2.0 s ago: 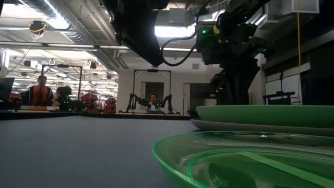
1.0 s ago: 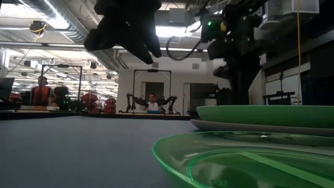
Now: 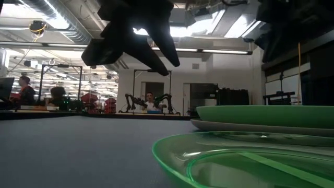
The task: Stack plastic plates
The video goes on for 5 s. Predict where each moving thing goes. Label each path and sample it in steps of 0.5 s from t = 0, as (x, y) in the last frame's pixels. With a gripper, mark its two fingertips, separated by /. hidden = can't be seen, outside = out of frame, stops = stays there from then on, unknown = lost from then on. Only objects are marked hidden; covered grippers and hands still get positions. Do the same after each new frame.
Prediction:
transparent green plastic plate: (257, 162) (257, 162) (257, 162) (258, 163) (264, 156) (270, 117) (277, 79) (281, 63) (285, 62) (289, 61) (286, 73)
robot's left gripper: (168, 75)/(176, 67) (177, 114)/(188, 105) (178, 141)/(191, 132) (188, 156)/(202, 146) (193, 154)/(205, 146) (199, 151)/(199, 151) (209, 129)/(209, 129) (236, 77)/(236, 77) (250, 61)/(250, 61) (238, 74)/(238, 74) (230, 86)/(230, 86)

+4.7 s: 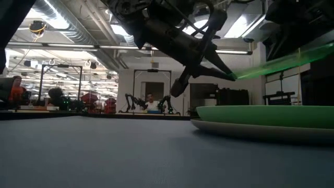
transparent green plastic plate: (290, 61) (283, 81) (281, 87) (283, 88) (280, 97) (279, 101) (277, 106) (277, 109) hidden hidden hidden
robot's left gripper: (235, 77)/(235, 77) (230, 88)/(230, 88) (230, 95)/(230, 95) (231, 94)/(231, 94) (229, 101)/(229, 101) (229, 101)/(229, 101) (225, 104)/(231, 99) (226, 99)/(232, 93) (227, 76)/(232, 70) (222, 44)/(225, 38) outside
robot's right gripper: (274, 58)/(269, 60) (274, 58)/(269, 60) (274, 58)/(269, 60) (274, 58)/(269, 60) (274, 58)/(269, 60) (274, 58)/(269, 60) (274, 58)/(269, 60) (276, 59)/(272, 61) (276, 59)/(272, 61) (275, 59)/(271, 61) (251, 35)/(248, 38)

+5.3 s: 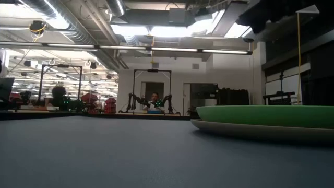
robot's left gripper: outside outside outside (85, 6)/(85, 6) (80, 22)/(80, 22) (79, 23)/(79, 23) (84, 30)/(84, 30) (88, 38)/(88, 38) (90, 46)/(90, 46) stops
robot's right gripper: (241, 18)/(238, 22) (238, 5)/(236, 9) outside outside (278, 12)/(278, 12) (279, 18)/(279, 18) (269, 34)/(269, 34) (265, 43)/(265, 43) (263, 50)/(263, 50) stops

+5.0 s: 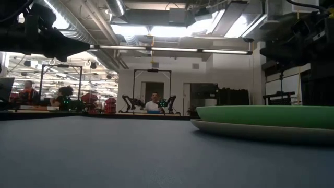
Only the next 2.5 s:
robot's right gripper: (262, 51)/(262, 51) (259, 56)/(259, 56) (256, 77)/(256, 77) stops

